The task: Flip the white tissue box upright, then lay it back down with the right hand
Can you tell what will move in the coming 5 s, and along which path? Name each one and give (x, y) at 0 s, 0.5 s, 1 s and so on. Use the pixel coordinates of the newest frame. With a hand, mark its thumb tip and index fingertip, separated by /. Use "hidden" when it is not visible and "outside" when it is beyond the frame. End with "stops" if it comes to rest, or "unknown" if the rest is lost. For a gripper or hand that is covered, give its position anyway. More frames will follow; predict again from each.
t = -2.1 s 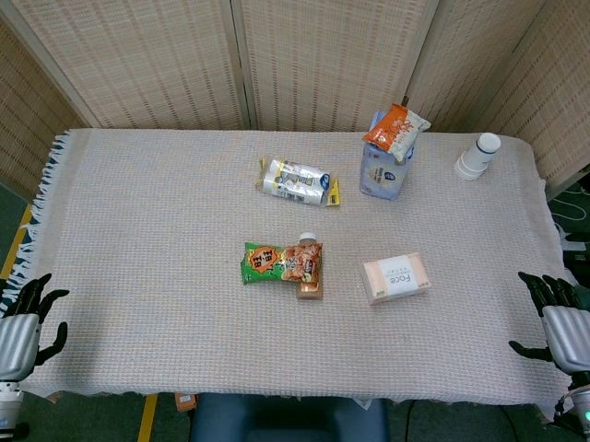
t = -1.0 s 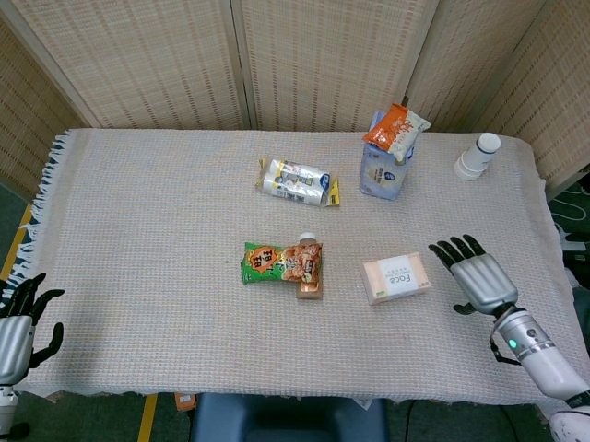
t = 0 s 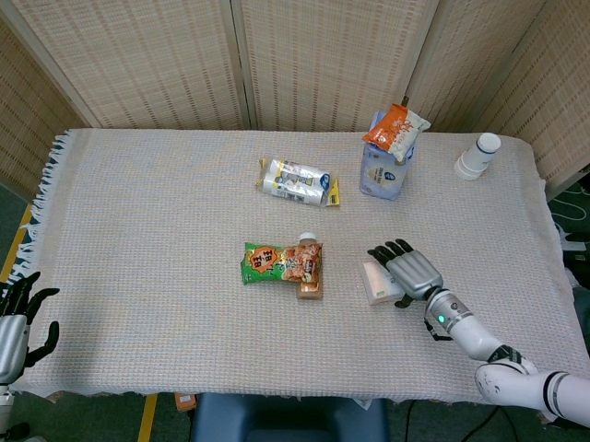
white tissue box: (395, 278) (395, 279) (395, 281) (391, 274) (396, 266) (407, 266) (406, 272) (416, 275) (421, 278) stops
right robot hand: (395, 304)/(368, 251) (388, 305)/(362, 255) (385, 304)/(367, 266) (380, 296)/(371, 255) (389, 280)/(393, 235) (405, 278)/(412, 233) (404, 286)/(409, 244) (416, 290)/(419, 248) (423, 293)/(426, 250) (423, 297)/(424, 247) (431, 297)/(432, 236)

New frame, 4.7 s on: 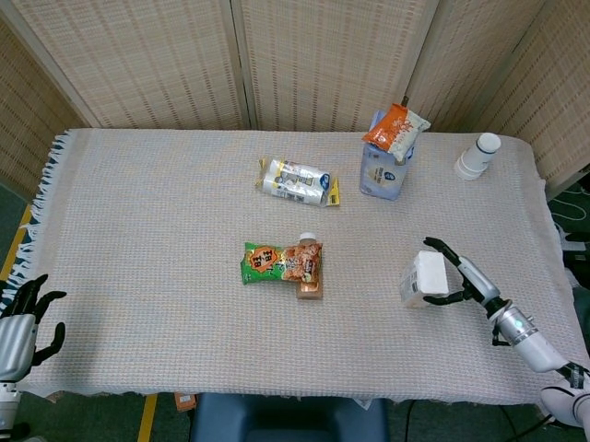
white tissue box: (424, 280) (424, 280) (424, 280) (424, 280) (424, 280) (424, 280) (424, 280) (424, 279) (425, 276) (422, 271) (405, 259)
right robot hand: (423, 298)/(423, 242) (435, 295)/(438, 232) (434, 298)/(427, 230) (439, 300)/(423, 234) (438, 301)/(420, 238) (434, 300)/(417, 238) (434, 300)/(418, 244) (434, 297)/(421, 249) (432, 292)/(422, 249) (429, 288)/(421, 244) (419, 278)/(415, 234)

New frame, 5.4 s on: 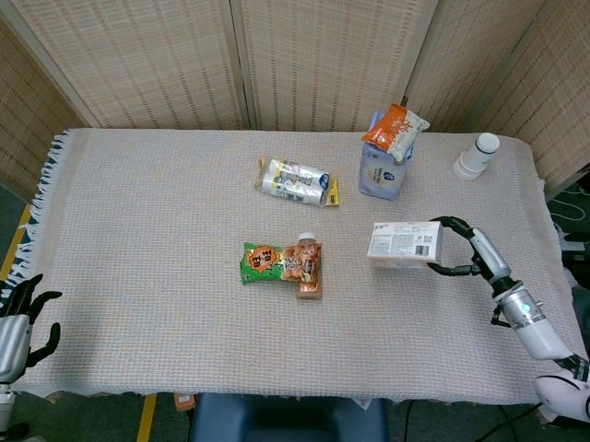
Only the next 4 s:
white tissue box: (405, 245) (386, 266) (391, 273) (402, 280) (410, 282) (415, 282) (421, 282) (425, 284) (426, 285)
right robot hand: (427, 264)/(429, 221) (408, 282)/(404, 241) (414, 288)/(407, 249) (425, 294)/(415, 257) (431, 297)/(421, 259) (436, 297)/(426, 260) (442, 300)/(431, 252) (447, 301)/(434, 247) (458, 306)/(446, 247)

